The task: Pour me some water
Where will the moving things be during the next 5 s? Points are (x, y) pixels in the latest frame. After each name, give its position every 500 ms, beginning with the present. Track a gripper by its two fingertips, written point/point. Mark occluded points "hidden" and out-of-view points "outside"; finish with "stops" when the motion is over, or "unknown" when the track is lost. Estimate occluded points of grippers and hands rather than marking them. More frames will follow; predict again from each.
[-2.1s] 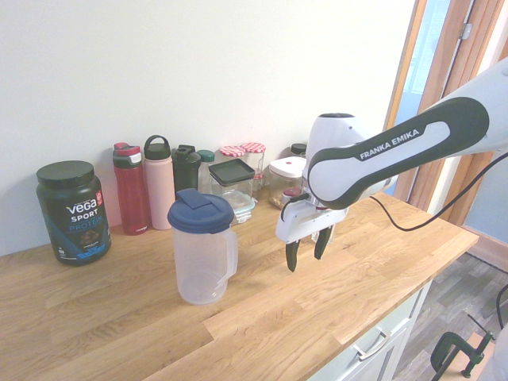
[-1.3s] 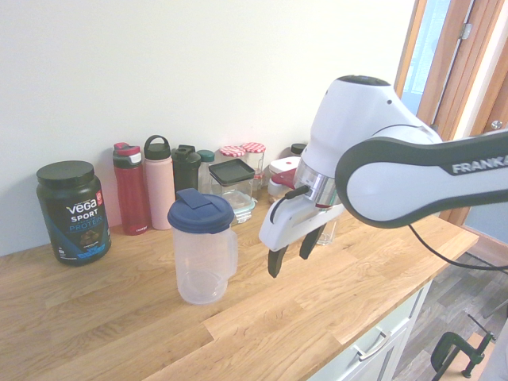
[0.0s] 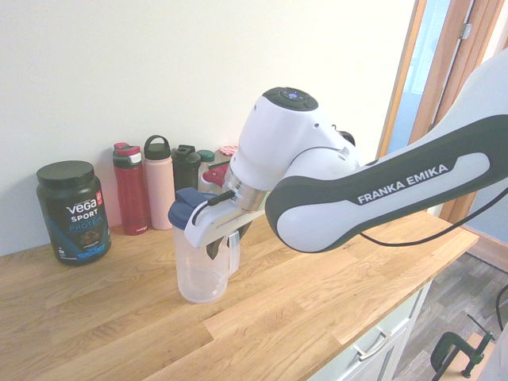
clear pitcher with blue lid: (203, 244) (199, 243) (235, 241) (274, 239) (366, 205) (416, 201) (407, 192) (392, 187) (394, 180) (388, 180) (386, 182)
Franka robot gripper: (212, 259)/(231, 246) (216, 256)/(226, 248) (256, 252)/(264, 245) (297, 247)/(305, 242) (394, 210)/(399, 207) (444, 206)/(448, 202) (431, 191)/(435, 188) (413, 176)/(417, 173) (412, 165)/(416, 163) (403, 165)/(407, 162) (400, 167)/(404, 165)

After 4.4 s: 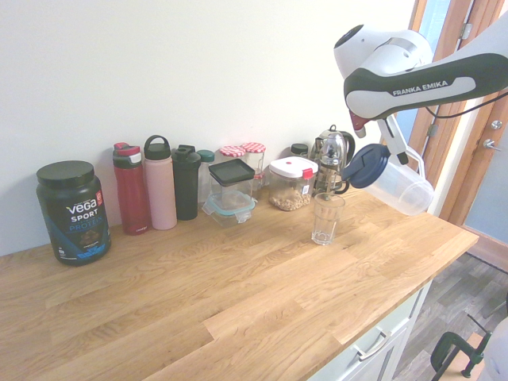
clear pitcher with blue lid: (388, 179) (386, 182) (386, 183) (399, 173) (395, 179) (382, 189) (377, 199) (372, 207) (314, 214) (244, 241) (222, 251)
Franka robot gripper: (403, 164)/(407, 162) (401, 167)/(405, 164) (401, 168)/(405, 166) (420, 161)/(424, 159) (417, 171)/(421, 168) (401, 187)/(406, 185) (397, 201)/(401, 198) (395, 210)/(399, 206) (337, 221)/(343, 216) (267, 250)/(275, 244) (244, 257)/(253, 252)

